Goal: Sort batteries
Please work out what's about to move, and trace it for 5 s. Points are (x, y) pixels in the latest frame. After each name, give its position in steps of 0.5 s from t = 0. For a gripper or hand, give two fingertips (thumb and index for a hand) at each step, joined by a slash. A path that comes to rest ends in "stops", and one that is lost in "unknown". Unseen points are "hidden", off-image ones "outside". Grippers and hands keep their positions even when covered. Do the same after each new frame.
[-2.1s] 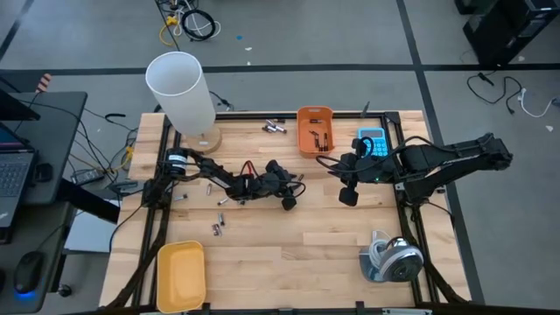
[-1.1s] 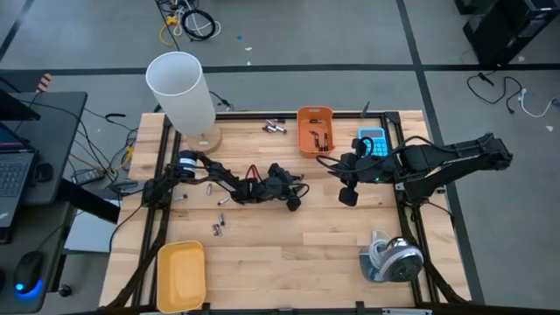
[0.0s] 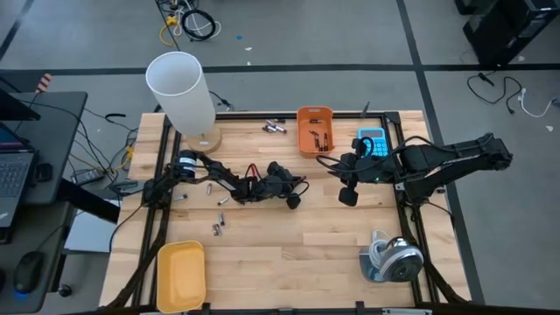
small dark battery: (300, 178) (309, 181) (318, 185) (319, 184) (320, 184) (320, 183) (320, 183) hidden hidden hidden hidden
robot's left gripper: (301, 181)/(301, 181) (307, 182)/(307, 183) (315, 185)/(315, 186) (316, 183)/(316, 184) (316, 182)/(316, 183) (316, 181)/(316, 182) (316, 181)/(316, 182) (316, 182)/(316, 186) (316, 185)/(316, 193) (316, 196)/(315, 204) (306, 187)/(304, 194)
robot's right gripper: (329, 173)/(329, 170) (327, 178)/(328, 175) (323, 187)/(323, 184) (323, 186)/(324, 179) (320, 186)/(322, 178) (320, 187)/(321, 180) (320, 184)/(321, 180) (320, 184)/(320, 183) (320, 178)/(320, 177) (324, 151)/(324, 150) (328, 140)/(328, 139)

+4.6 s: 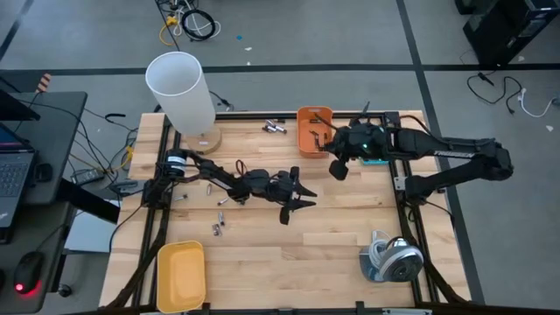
robot's left gripper: (316, 196)/(315, 204) (300, 181)/(299, 188) (285, 165)/(285, 171) (286, 158)/(288, 164) (291, 146)/(293, 151) (267, 123)/(268, 124) (264, 125)/(264, 125) (266, 126)/(266, 126) (268, 129)/(268, 129) (267, 138)/(267, 138) (269, 133)/(269, 133)
robot's right gripper: (324, 148)/(325, 147) (328, 139)/(329, 139) (330, 148)/(332, 146) (328, 146)/(332, 143) (338, 139)/(342, 135) (341, 141)/(344, 137) (345, 144)/(345, 144) (345, 145)/(345, 145) (342, 147)/(342, 147) stops

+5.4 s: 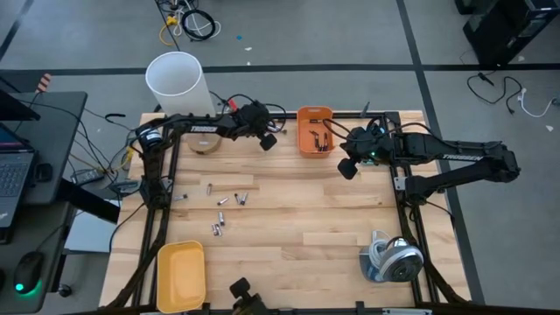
robot's left gripper: (267, 127)/(267, 127) (266, 135)/(266, 135) (270, 129)/(270, 129) (262, 127)/(262, 127) (263, 126)/(263, 126) (263, 125)/(263, 125) (264, 127)/(264, 127) (265, 138)/(265, 138) (272, 144)/(272, 144) (278, 141)/(279, 142) (280, 141)/(284, 148)

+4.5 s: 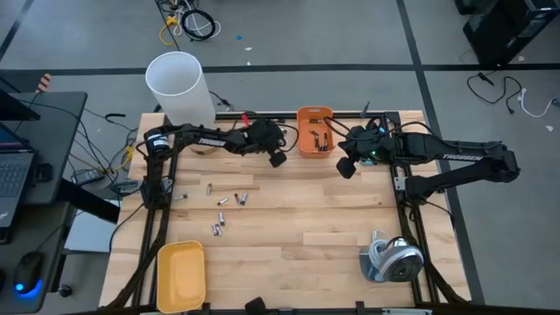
robot's left gripper: (278, 141)/(279, 142) (280, 141)/(284, 148) (279, 137)/(284, 145) (274, 136)/(279, 144) (275, 138)/(279, 145) (273, 140)/(274, 140) (278, 139)/(278, 139) (270, 135)/(271, 139) stops

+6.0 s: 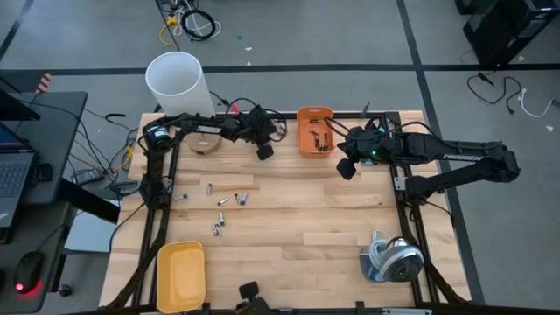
robot's left gripper: (269, 139)/(269, 140) (270, 141)/(270, 141) (279, 142)/(279, 142) (254, 134)/(254, 134) (232, 133)/(232, 133) (222, 130)/(222, 130) (221, 127)/(221, 127) (218, 124)/(218, 124) (216, 122)/(216, 122) (215, 121)/(215, 121) (208, 115)/(208, 115)
robot's right gripper: (338, 147)/(338, 147) (338, 147)/(338, 147) (323, 141)/(323, 141) (297, 124)/(297, 124) (274, 113)/(274, 113) (273, 118)/(273, 118) (275, 125)/(275, 125) (277, 131)/(277, 131) (282, 133)/(282, 133) stops

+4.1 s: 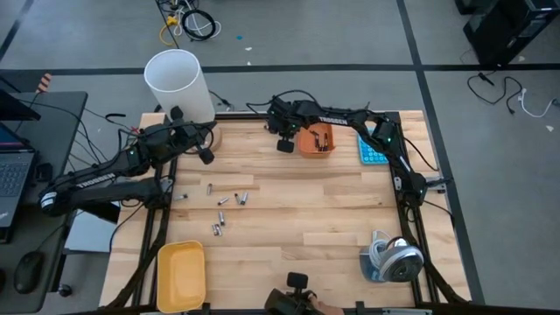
hand on the right: (303, 306)/(311, 296) (303, 304)/(311, 293) (304, 302)/(311, 291) (304, 300)/(311, 288) (304, 299)/(311, 287) (307, 297)/(313, 285) (309, 294)/(315, 282) (310, 293)/(316, 281) (309, 295)/(315, 283) (310, 294)/(316, 283) outside
robot's left gripper: (216, 122)/(216, 122) (214, 120)/(214, 120) (208, 115)/(208, 115) (219, 127)/(219, 127) (221, 132)/(221, 132) (221, 130)/(221, 130) (221, 129)/(221, 129) stops

